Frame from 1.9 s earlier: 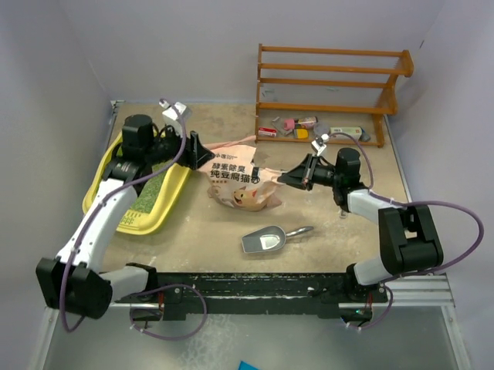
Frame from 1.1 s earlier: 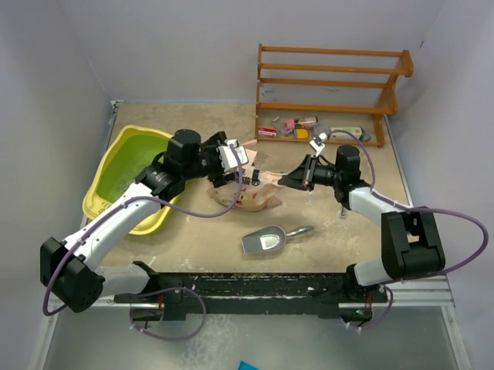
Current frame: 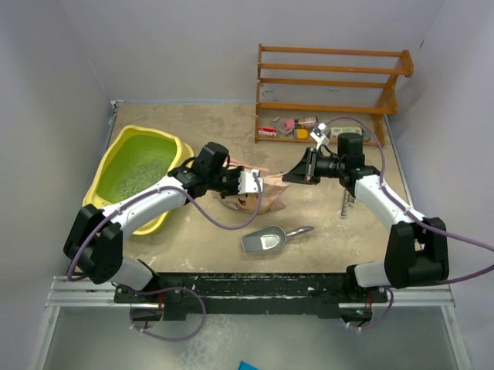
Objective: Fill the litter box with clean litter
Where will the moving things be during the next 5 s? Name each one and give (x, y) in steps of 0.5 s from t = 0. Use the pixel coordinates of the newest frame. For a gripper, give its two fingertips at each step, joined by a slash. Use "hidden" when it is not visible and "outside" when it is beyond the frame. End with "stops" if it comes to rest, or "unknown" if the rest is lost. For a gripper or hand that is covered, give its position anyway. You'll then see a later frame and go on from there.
pink cat litter bag: (250, 189) (250, 190) (249, 190) (249, 191) (251, 192) (253, 190) (254, 189) (255, 187) (258, 187) stops
robot's left gripper: (248, 188)/(248, 188) (250, 187)/(250, 187) (250, 187)/(250, 187) (249, 186)/(249, 186) (241, 174)/(241, 178) (233, 175)/(233, 175) (223, 170)/(223, 170) (224, 170)/(224, 170) (229, 165)/(230, 168) (232, 167)/(234, 170) (224, 171)/(226, 172)
robot's right gripper: (283, 178)/(283, 178) (282, 181)/(291, 172) (275, 191)/(283, 178) (275, 187)/(275, 187) (276, 185)/(276, 185) (276, 181)/(276, 181) (281, 179)/(281, 179) (286, 178)/(286, 178) (293, 180)/(296, 179) (299, 175)/(308, 173) (324, 179)/(334, 180)

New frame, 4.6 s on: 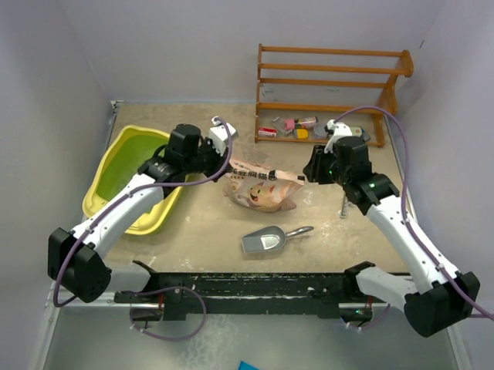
long white bag clip: (347, 199) (347, 199) (347, 199) (347, 199) (346, 198) (342, 195) (338, 192) (323, 176) (295, 206) (271, 221) (266, 218)
robot's left gripper: (231, 167)/(232, 168) (223, 169)/(225, 171) (223, 168)/(225, 170) (221, 168)/(224, 170) (223, 170)/(226, 172) (223, 171)/(226, 173) (224, 171)/(227, 173) (230, 175)/(235, 180) (241, 177)/(244, 192) (254, 189)/(250, 202) (252, 201)/(248, 211)
robot's right gripper: (304, 170)/(313, 169) (328, 183)/(342, 185) (352, 187)/(369, 197) (356, 195)/(363, 202) (353, 195)/(354, 196) (349, 194)/(353, 197) (342, 193)/(342, 193) (325, 179)/(325, 179) (302, 213)/(302, 213) (279, 223)/(279, 223) (273, 218)/(273, 218)

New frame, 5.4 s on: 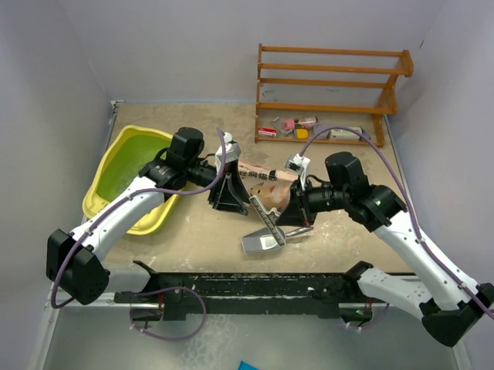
long white bag clip: (268, 220) (264, 221) (263, 220) (263, 220) (262, 220) (262, 221) (269, 220) (282, 210) hidden (281, 172) (269, 179)
robot's left gripper: (252, 202)/(248, 211) (252, 202)/(249, 210) (252, 205)/(252, 206) (252, 205)/(252, 205) (251, 207)/(251, 207) (251, 207)/(251, 207) (252, 207)/(252, 207) (251, 189)/(252, 198) (240, 162)/(245, 172) (242, 162)/(244, 172) (243, 175)/(243, 175)
robot's right gripper: (276, 222)/(276, 222) (272, 223)/(272, 223) (271, 223)/(271, 223) (274, 225)/(280, 216) (272, 223)/(277, 215) (268, 218)/(270, 214) (268, 219)/(269, 216) (287, 207)/(287, 207) (294, 159)/(294, 159) (292, 166)/(292, 166) (293, 178)/(293, 178)

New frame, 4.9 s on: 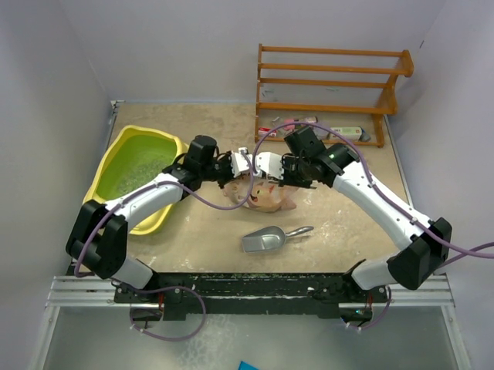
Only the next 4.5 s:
long white bag clip: (270, 179) (264, 179) (259, 179) (256, 179) stops
robot's left gripper: (243, 174)/(243, 174) (241, 178)/(241, 178) (242, 179)/(242, 179) (244, 179)/(244, 179) (245, 179)/(245, 179) (246, 173)/(247, 176) (240, 162)/(243, 168) (210, 130)/(219, 136) (180, 143)/(192, 148) (180, 154)/(194, 157)
robot's right gripper: (293, 179)/(293, 179) (293, 175)/(293, 175) (288, 180)/(288, 180) (282, 178)/(282, 178) (276, 178)/(276, 178) (272, 181)/(273, 175) (276, 180)/(282, 161) (292, 167)/(316, 155) (327, 158)/(350, 163) (327, 161)/(346, 171)

